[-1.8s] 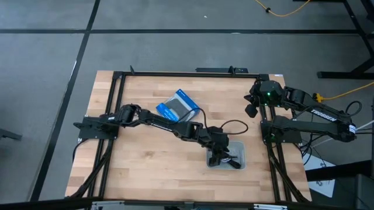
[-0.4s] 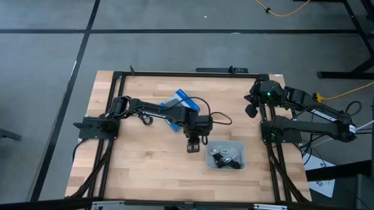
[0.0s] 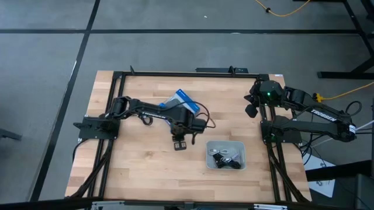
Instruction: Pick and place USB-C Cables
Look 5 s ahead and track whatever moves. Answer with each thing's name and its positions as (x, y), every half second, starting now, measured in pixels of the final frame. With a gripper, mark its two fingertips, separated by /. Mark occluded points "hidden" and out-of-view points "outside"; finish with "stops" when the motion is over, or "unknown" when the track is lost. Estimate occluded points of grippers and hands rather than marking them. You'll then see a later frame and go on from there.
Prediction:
bundled black USB-C cable: (141, 117) (141, 117) (141, 117) (141, 117) (146, 130) (146, 132) (157, 138) (169, 144) (179, 148) stops
robot's left gripper: (176, 136)/(177, 139) (163, 128)/(163, 131) (147, 112)/(148, 113) (140, 110)/(140, 110) (155, 127)/(155, 127) (151, 124)/(151, 124) (143, 129)/(143, 129) (167, 140)/(167, 140) (158, 140)/(158, 140) (153, 138)/(153, 138) (155, 131)/(155, 131)
robot's right gripper: (245, 98)/(245, 98) (245, 98)/(245, 98) (245, 98)/(245, 98) (245, 98)/(245, 98) (245, 98)/(245, 98) (245, 98)/(245, 98) (245, 98)/(245, 98) (245, 98)/(245, 98) (245, 98)/(245, 98) (226, 95)/(226, 95) (193, 110)/(193, 109)

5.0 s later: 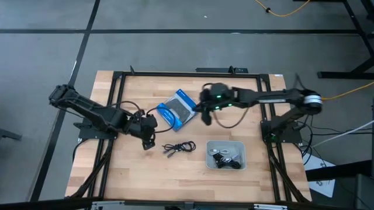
bundled black USB-C cable: (179, 148) (179, 148) (179, 148) (179, 148) (179, 148) (179, 148) (179, 148) (179, 152) (180, 156) (181, 159) (181, 159)
robot's right gripper: (193, 110)/(193, 109) (172, 134)/(172, 133) (175, 142)/(175, 142) (176, 145)/(176, 145) (177, 152)/(176, 147) (178, 149)/(177, 142) (179, 146)/(179, 139) (180, 146)/(180, 139) (181, 147)/(181, 140) (178, 153)/(177, 145) (180, 159)/(179, 151)

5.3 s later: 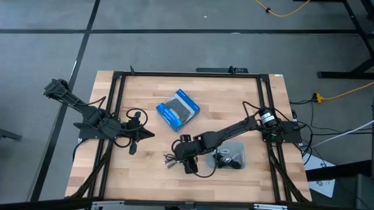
bundled black USB-C cable: (181, 159) (181, 160) (180, 155) (191, 146) (216, 140) (225, 144) (225, 149) stops
robot's right gripper: (181, 162)/(180, 154) (181, 163)/(180, 156) (181, 159)/(180, 156) (194, 145)/(193, 141) (226, 135)/(226, 131) (227, 152)/(227, 149) (225, 153)/(226, 147) (224, 154)/(226, 145) (227, 155)/(228, 145) (239, 146)/(236, 135) (240, 148)/(236, 139)

